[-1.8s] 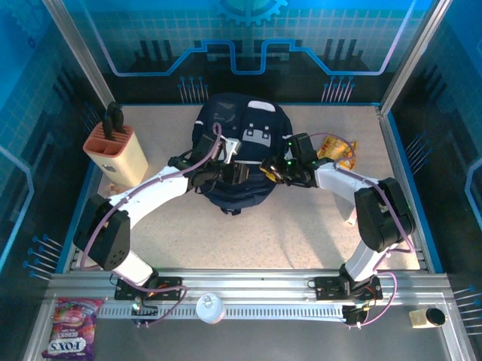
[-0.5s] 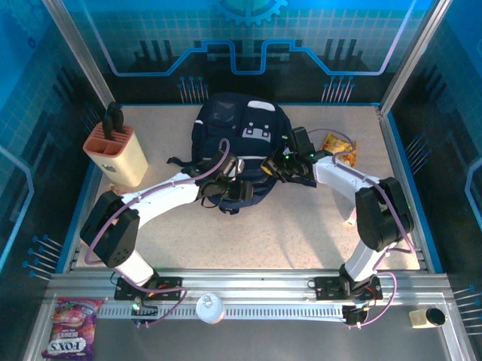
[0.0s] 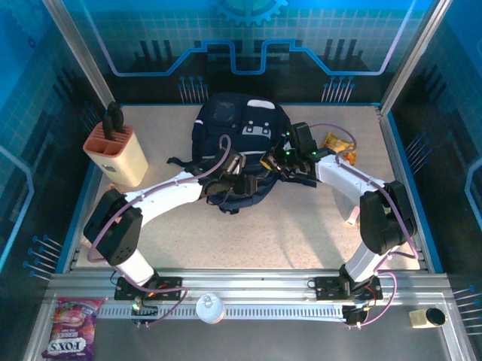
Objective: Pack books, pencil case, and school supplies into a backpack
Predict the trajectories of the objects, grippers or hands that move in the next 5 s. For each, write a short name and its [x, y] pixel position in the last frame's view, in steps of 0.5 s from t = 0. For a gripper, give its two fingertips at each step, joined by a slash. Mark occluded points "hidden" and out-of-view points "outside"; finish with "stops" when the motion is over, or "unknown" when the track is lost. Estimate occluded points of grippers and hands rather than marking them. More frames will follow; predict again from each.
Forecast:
navy blue backpack: [239, 150] [239, 150] [239, 150] [239, 150] [239, 150] [239, 150] [239, 150] [239, 150] [241, 152] [248, 157] [250, 158]
left gripper: [256, 188]/[256, 179] [258, 188]/[258, 180] [258, 187]/[258, 181] [255, 184]/[255, 179] [254, 181]/[253, 177] [255, 180]/[254, 177] [253, 181]/[252, 178] [242, 183]/[242, 180] [233, 184]/[233, 181] [252, 185]/[253, 182] [246, 181]/[247, 178]
right gripper: [261, 160]/[264, 164] [260, 160]/[263, 164] [260, 159]/[263, 163] [259, 159]/[262, 162] [259, 158]/[262, 162] [259, 158]/[262, 162] [259, 158]/[262, 162] [259, 159]/[262, 163] [262, 161]/[269, 170] [271, 169]/[278, 182] [274, 171]/[280, 182]

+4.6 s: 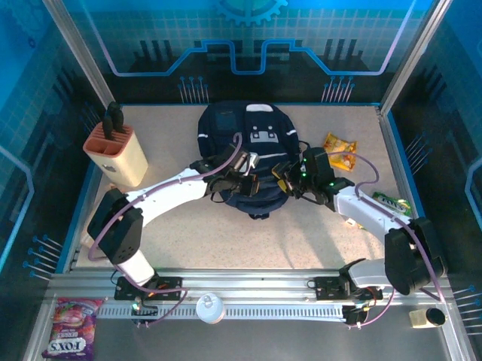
pink pencil case: [105, 216] [105, 216] [105, 216] [105, 216] [105, 216] [105, 216] [105, 216] [105, 217] [131, 220] [166, 208] [173, 205]
left gripper: [257, 186]/[258, 183] [243, 180]/[244, 177] [230, 174]/[231, 171] [220, 165]/[220, 162] [214, 163]/[215, 153] [177, 184]/[173, 173] [144, 200]/[134, 189] [126, 211]/[116, 202] [150, 213]/[145, 207] [182, 204]/[177, 199] [180, 198]/[172, 187]
right gripper: [273, 171]/[280, 184] [274, 171]/[280, 181] [276, 172]/[280, 178] [276, 172]/[279, 176] [277, 171]/[288, 185] [276, 164]/[286, 175] [276, 159]/[285, 168] stops

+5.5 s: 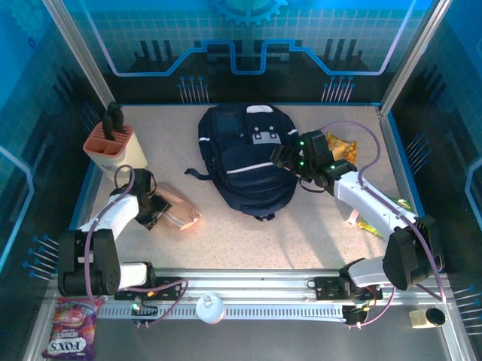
pink pencil case: [173, 205] [179, 184] [186, 164] [201, 150] [212, 144] [278, 137] [318, 143] [324, 148] [334, 154] [319, 160] [276, 162]
left gripper: [163, 216]/[157, 204] [168, 195]/[167, 187] [176, 176]/[177, 171] [191, 164]/[194, 159] [195, 167]/[203, 150] [242, 172]/[246, 159] [266, 184]/[273, 176] [266, 187]/[271, 183] [264, 179]/[268, 176] [265, 161]/[268, 158] [270, 147]/[273, 144]
right gripper: [272, 159]/[282, 169] [259, 155]/[273, 168] [244, 152]/[262, 166] [227, 152]/[242, 166] [225, 151]/[229, 156] [285, 145]/[289, 150] [322, 152]/[325, 157] [327, 157]/[330, 162] [335, 163]/[338, 168] [323, 167]/[326, 172] [283, 165]/[287, 169]

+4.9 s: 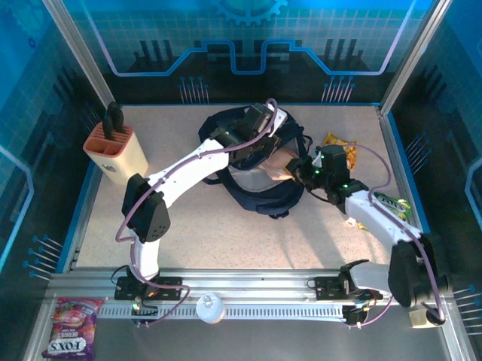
navy blue backpack: [254, 159] [254, 159] [254, 159] [256, 158] [256, 158] [255, 158] [255, 158] [255, 158] [249, 153] [242, 149] [243, 148]
pink pencil case: [276, 162] hidden [258, 148] hidden hidden hidden hidden hidden hidden hidden hidden
left gripper: [270, 147]/[273, 144] [270, 144]/[273, 141] [270, 142]/[273, 139] [271, 149]/[272, 140] [228, 153]/[231, 141] [210, 158]/[219, 148] [212, 159]/[223, 150] [216, 158]/[222, 152] [214, 159]/[218, 156] stops
right gripper: [286, 166]/[289, 171] [272, 159]/[276, 164] [278, 161]/[285, 173] [300, 164]/[309, 177] [294, 165]/[303, 176] [278, 160]/[288, 171] [271, 156]/[283, 167] [274, 158]/[285, 169] [272, 152]/[281, 162] [270, 144]/[275, 153] [265, 144]/[268, 155]

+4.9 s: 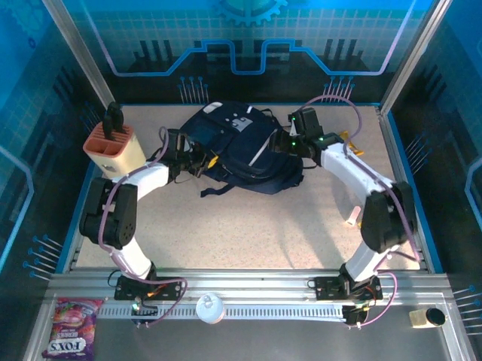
navy blue backpack: [242, 148] [245, 149] [246, 150] [246, 150] [246, 150] [247, 150] [246, 150] [245, 150] [244, 149] [225, 146] [220, 146]
left gripper: [215, 160]/[218, 157] [216, 160]/[219, 157] [216, 160]/[219, 157] [216, 160]/[219, 157] [216, 160]/[219, 157] [217, 160]/[220, 157] [216, 159]/[219, 156] [215, 159]/[218, 156] [213, 158]/[216, 155] [195, 167]/[203, 155] [192, 172]/[200, 158]
right gripper: [272, 138]/[274, 150] [240, 168]/[243, 179] [226, 178]/[229, 187] [225, 175]/[228, 181] [224, 173]/[226, 176] [234, 181]/[236, 184] [242, 182]/[243, 185] [253, 182]/[254, 185] [261, 181]/[262, 184] [231, 181]/[233, 184] [221, 181]/[223, 184]

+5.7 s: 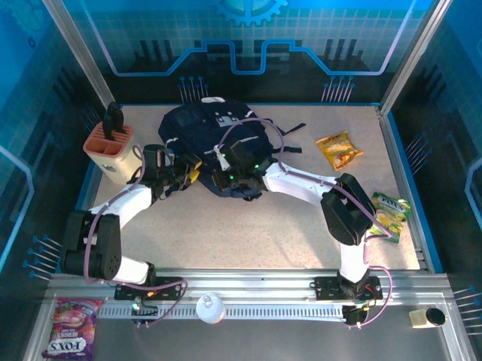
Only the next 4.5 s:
navy blue backpack: [218, 147] [218, 147] [218, 147] [218, 147] [219, 147] [225, 148] [234, 152] [239, 153] stops
left gripper: [196, 175]/[200, 162] [200, 169]/[202, 162] [202, 166]/[204, 162] [202, 165]/[204, 162] [202, 166]/[204, 162] [196, 167]/[200, 160] [187, 168]/[192, 156] [183, 171]/[189, 156] [201, 184]/[206, 170] [206, 177]/[209, 171]
right gripper: [216, 180]/[218, 183] [220, 184]/[221, 187] [239, 181]/[241, 184] [244, 175]/[246, 179] [249, 172]/[250, 175] [246, 175]/[247, 178] [230, 183]/[232, 186] [217, 186]/[218, 189] [217, 186]/[218, 189] [227, 190]/[228, 193]

